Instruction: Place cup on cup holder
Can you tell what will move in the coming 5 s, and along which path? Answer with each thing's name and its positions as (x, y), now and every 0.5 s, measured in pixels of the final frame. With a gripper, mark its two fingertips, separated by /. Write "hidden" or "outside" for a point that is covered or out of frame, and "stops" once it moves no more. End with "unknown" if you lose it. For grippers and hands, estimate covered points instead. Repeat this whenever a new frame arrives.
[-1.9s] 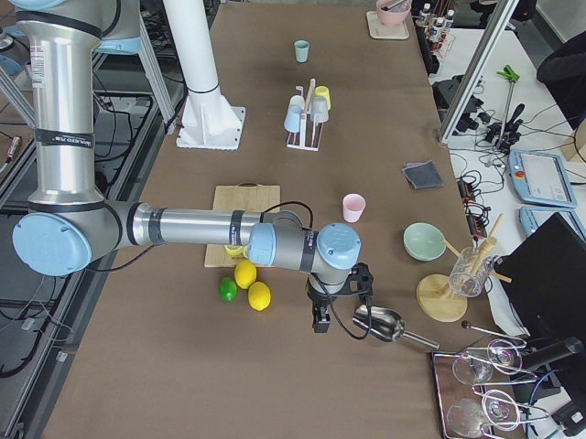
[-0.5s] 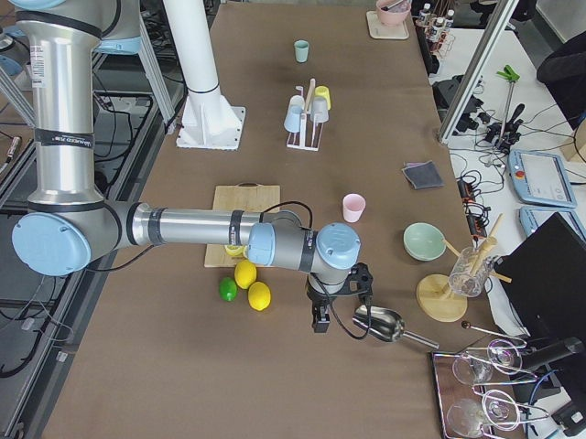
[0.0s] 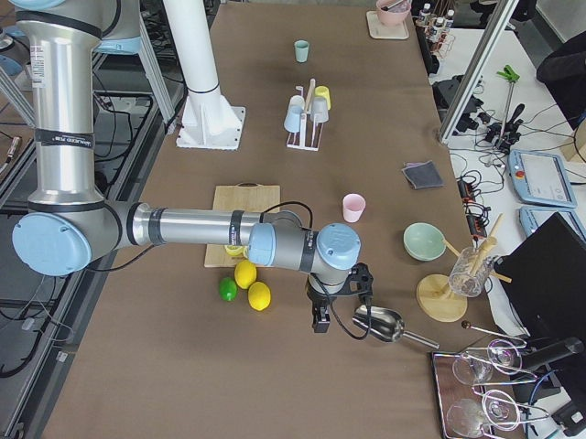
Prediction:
robot's left gripper: outside outside outside outside outside outside outside outside outside (333, 1)/(329, 12) (329, 27)/(320, 35)
robot's right gripper: (314, 292)/(316, 325) (314, 290)/(317, 323) (318, 287)/(321, 320) (317, 287)/(320, 320) (320, 284)/(324, 317) (329, 274)/(334, 306) (342, 239)/(349, 266) (358, 210)/(366, 234) (371, 188)/(378, 210) (385, 180)/(392, 200) (382, 185)/(387, 204)

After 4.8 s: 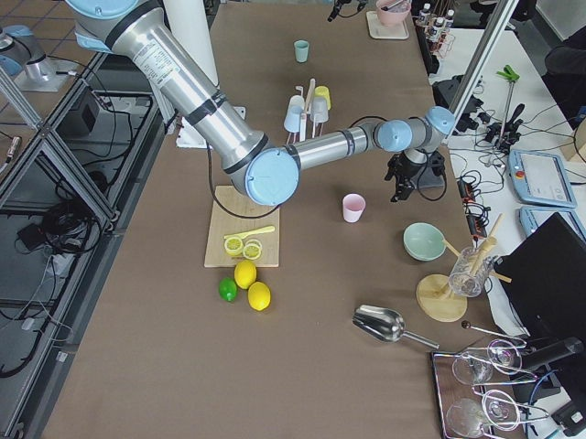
robot's left gripper: (333, 16)/(325, 26) (324, 34)/(313, 41) (319, 41)/(306, 46) (315, 45)/(303, 50) (311, 49)/(299, 54) (310, 49)/(297, 54) (310, 48)/(296, 53) (310, 46)/(296, 50) stops
robot's right gripper: (386, 182)/(391, 202) (376, 189)/(382, 208) (371, 192)/(378, 211) (368, 195)/(375, 214) (361, 198)/(368, 217) (356, 200)/(364, 219) (353, 203)/(361, 221) (351, 203)/(359, 221) (349, 202)/(357, 221) stops

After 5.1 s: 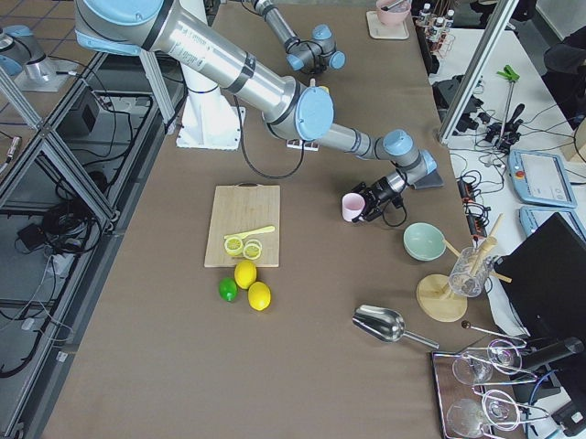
pink cup: (353, 207) (359, 203) (365, 200) (373, 193) (381, 182) (389, 172) (388, 151) (384, 128) (374, 121) (368, 116) (359, 107)
mint green cup: hidden hidden hidden hidden hidden (329, 38) (327, 38) (325, 38) (315, 41) (307, 49) (306, 59)
robot's left gripper: (307, 43)/(293, 47) (304, 43)/(292, 48) (302, 43)/(292, 47) (308, 38)/(299, 42) (320, 33)/(310, 37) (330, 36)/(320, 40) (333, 43)/(323, 48) (330, 41)/(319, 46) (319, 45)/(308, 50) (308, 60)/(298, 65) (305, 65)/(294, 71)
robot's right gripper: (345, 204)/(353, 221) (346, 206)/(352, 220) (360, 197)/(367, 212) (379, 183)/(387, 198) (385, 176)/(395, 190) (388, 169)/(398, 182) (392, 151)/(402, 164) (389, 125)/(398, 138) (376, 110)/(387, 123) (370, 101)/(381, 113) (357, 95)/(369, 106)

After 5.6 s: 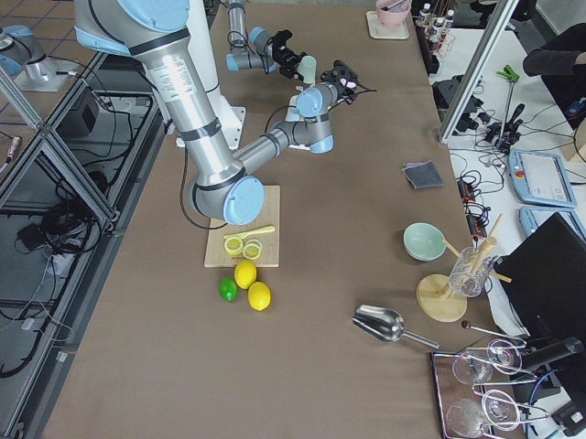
pink cup: (347, 92) (342, 93) (338, 94) (333, 95) (329, 96) (327, 97) (326, 99) (325, 102) (324, 104) (322, 110) (319, 118)
mint green cup: (307, 69) (305, 70) (304, 71) (302, 72) (300, 73) (299, 75) (300, 79) (299, 85) (297, 92) stops
robot's left gripper: (313, 72)/(303, 80) (313, 77)/(302, 84) (309, 76)/(298, 83) (303, 79)/(292, 85) (304, 79)/(293, 85) (306, 79)/(295, 85) (306, 81)/(296, 87) (307, 79)/(293, 88) (310, 76)/(295, 86) (310, 60)/(295, 70) (325, 57)/(312, 68)
robot's right gripper: (342, 77)/(355, 89) (336, 79)/(348, 90) (334, 84)/(347, 95) (332, 86)/(344, 96) (324, 85)/(337, 95) (323, 87)/(335, 97) (321, 91)/(334, 101) (321, 91)/(334, 101) (321, 92)/(334, 102) (317, 92)/(334, 105) (324, 91)/(342, 105)

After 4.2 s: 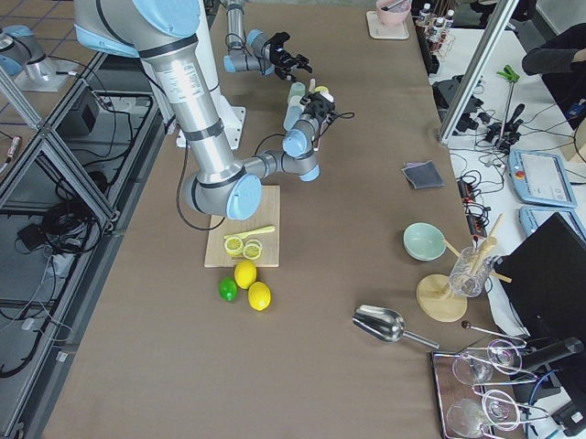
pink cup: (323, 105) (320, 113) (318, 121) stops
robot's left gripper: (310, 71)/(296, 80) (314, 57)/(299, 68) (335, 52)/(323, 63) (341, 24)/(336, 33) outside/(333, 7) outside/(329, 0) outside stops
robot's right gripper: (320, 93)/(333, 103) (318, 91)/(336, 105) (339, 93)/(357, 107) (375, 108)/(391, 125) (390, 135)/(402, 153) (383, 163)/(392, 181) (369, 175)/(377, 191) (364, 205)/(375, 223) (339, 249)/(346, 274) (322, 284)/(323, 316) (324, 292)/(323, 325)

